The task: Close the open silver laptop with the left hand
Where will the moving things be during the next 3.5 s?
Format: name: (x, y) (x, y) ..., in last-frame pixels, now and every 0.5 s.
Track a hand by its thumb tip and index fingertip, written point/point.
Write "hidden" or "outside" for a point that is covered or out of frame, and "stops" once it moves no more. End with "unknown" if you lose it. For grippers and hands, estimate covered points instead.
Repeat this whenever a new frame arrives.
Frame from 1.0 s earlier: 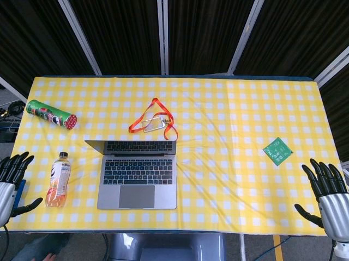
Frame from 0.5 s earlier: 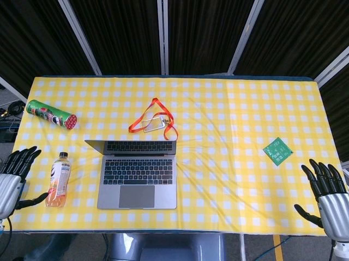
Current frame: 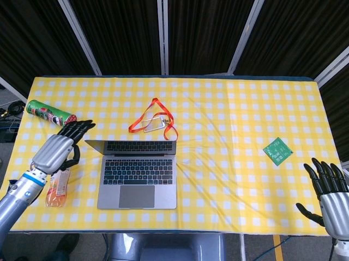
silver laptop: (136, 174) (136, 174) (137, 180) stops
left robot hand: (76, 146)/(95, 125) (108, 146)/(128, 134) (107, 159)/(127, 154) (110, 184)/(130, 181) (119, 195)/(137, 193) (124, 199)/(142, 198) (111, 194)/(121, 173) (95, 188)/(97, 147)
right robot hand: (296, 204)/(304, 164) (298, 202)/(307, 163) (301, 202)/(311, 162) (301, 202)/(313, 162) (303, 202)/(316, 161) (305, 201)/(319, 161) stops

